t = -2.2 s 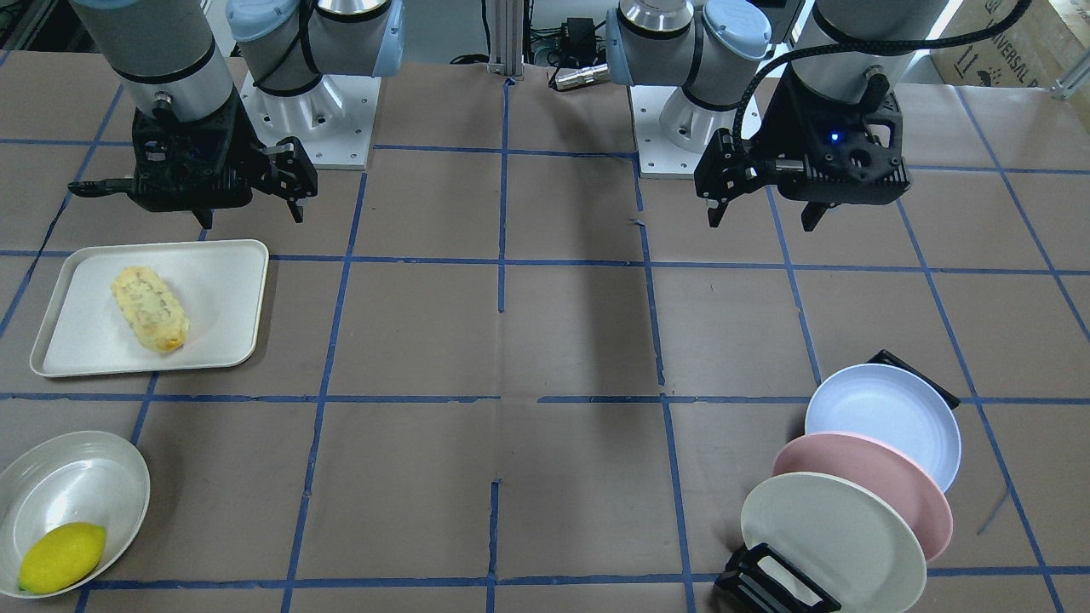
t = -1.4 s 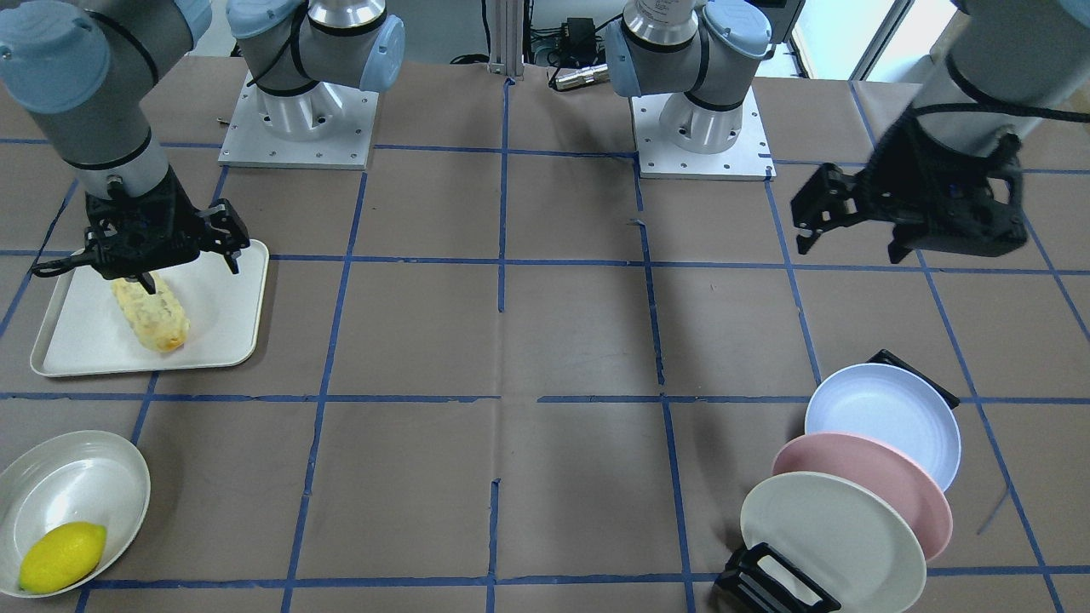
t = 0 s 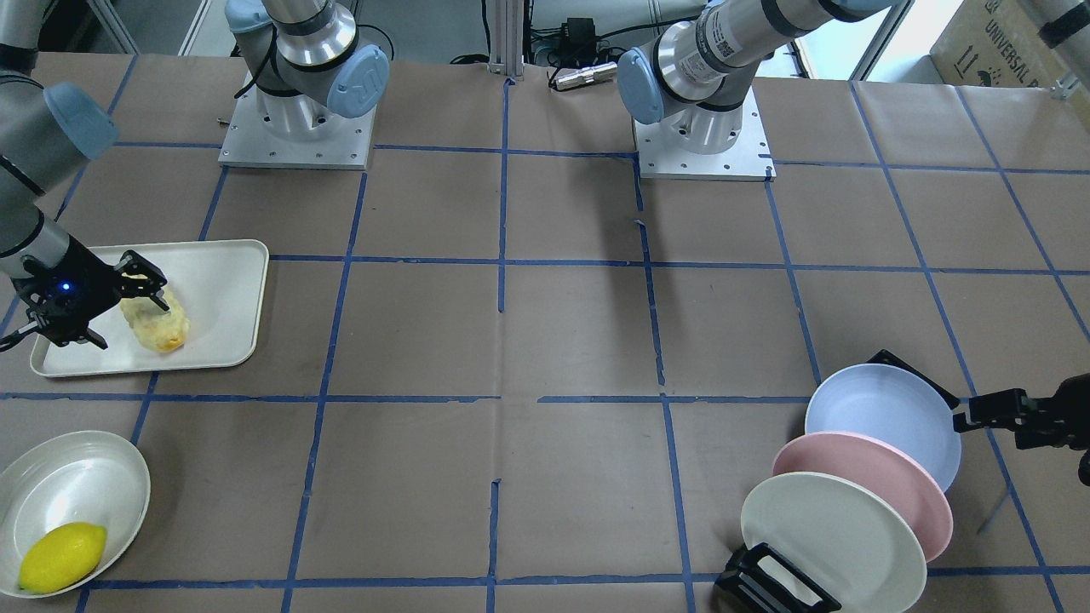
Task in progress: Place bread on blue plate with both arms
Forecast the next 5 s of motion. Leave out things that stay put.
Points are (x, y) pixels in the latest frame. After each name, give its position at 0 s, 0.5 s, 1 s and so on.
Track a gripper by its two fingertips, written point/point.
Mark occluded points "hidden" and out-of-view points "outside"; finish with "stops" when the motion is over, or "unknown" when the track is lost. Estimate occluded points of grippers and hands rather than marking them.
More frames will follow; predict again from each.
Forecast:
yellow bread loaf: (150, 310) (152, 300) (154, 290) (177, 282) (205, 275) (233, 267) (252, 266) (265, 266) (270, 267) (271, 269) (303, 278)
blue plate: (882, 429) (881, 428) (881, 428) (883, 415) (886, 398) (889, 382) (808, 334) (701, 319) (600, 340) (523, 376) (502, 388)
robot's left gripper: (998, 444)/(944, 429) (962, 450)/(917, 437) (935, 446)/(919, 442) (943, 444)/(936, 442) (957, 434)/(952, 433) (953, 395)/(949, 394) (872, 340)/(868, 338) (760, 321)/(756, 320) (660, 348)/(655, 346) (583, 386)/(578, 385) (559, 395)/(554, 394)
robot's right gripper: (166, 309)/(109, 343) (153, 311)/(121, 325) (140, 294)/(137, 295) (184, 264)/(180, 265) (202, 255)/(198, 256) (223, 265)/(220, 266) (248, 262)/(244, 263) (258, 260)/(253, 261) stops

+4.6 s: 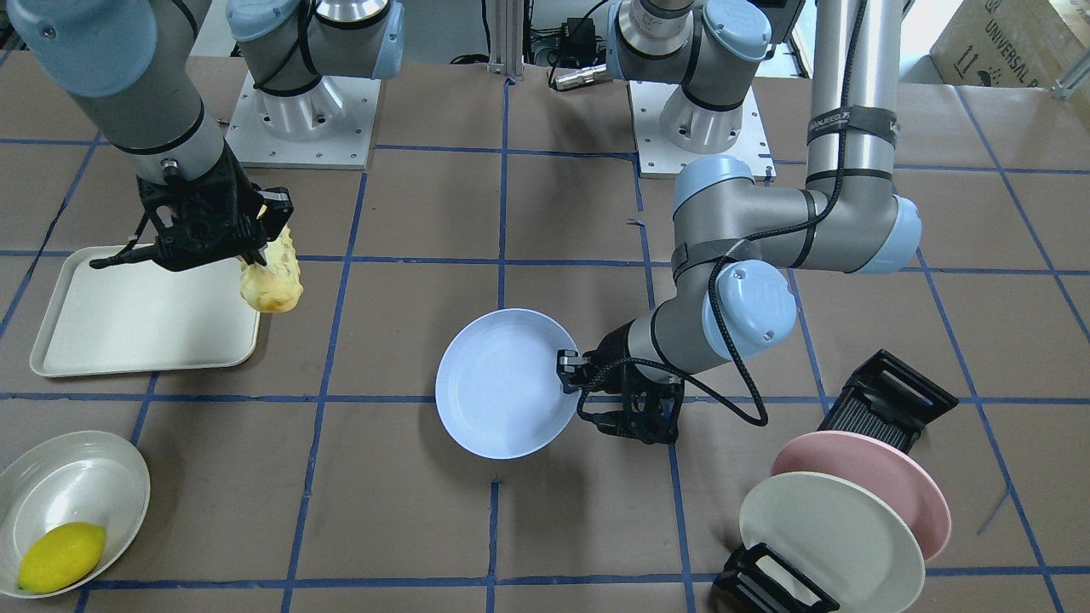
yellow bread loaf: (271, 269) (312, 281) (353, 292) (390, 311) (414, 358) (439, 405) (446, 419) stops
blue plate: (508, 383) (501, 389) (494, 395) stops
robot's left gripper: (574, 388)/(569, 387) (558, 397)/(553, 396) (582, 398)/(557, 396) (684, 364)/(621, 364) (771, 292)/(699, 294) (807, 234)/(728, 235) (796, 244)/(718, 243) (801, 247)/(722, 247) (805, 245)/(726, 245) stops
robot's right gripper: (261, 262)/(258, 263) (265, 262)/(261, 263) (295, 268)/(290, 269) (399, 296)/(390, 300) (482, 328)/(468, 337) (489, 332)/(456, 355) (418, 299)/(348, 333) (346, 265)/(265, 293) (320, 242)/(234, 266) (333, 237)/(248, 263) (339, 236)/(255, 263)

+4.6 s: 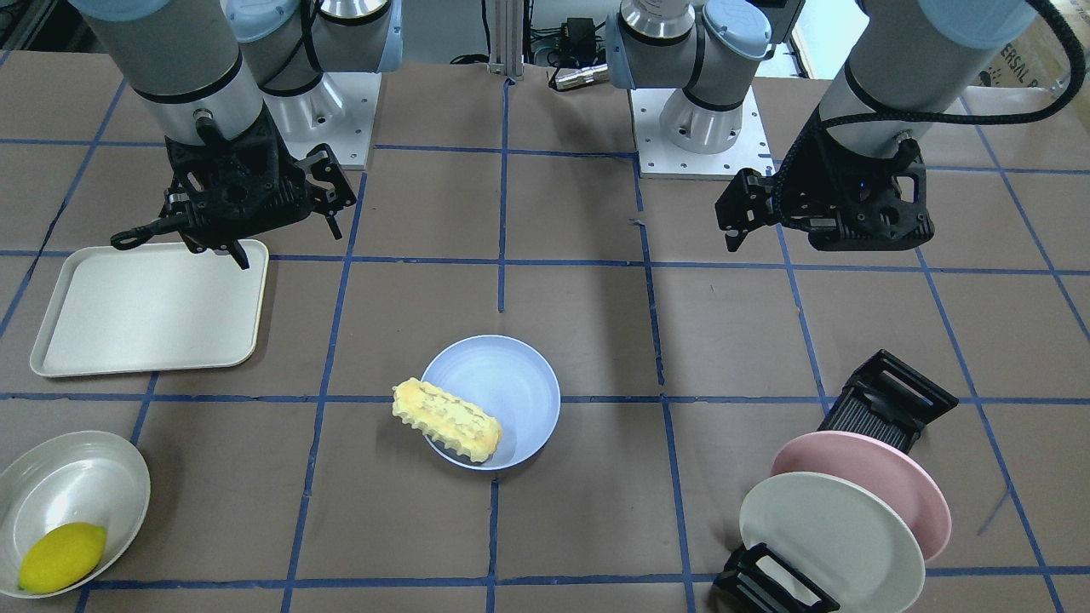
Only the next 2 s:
robot's right gripper: (335, 237)/(251, 263) (340, 237)/(257, 263) (357, 239)/(276, 268) stops

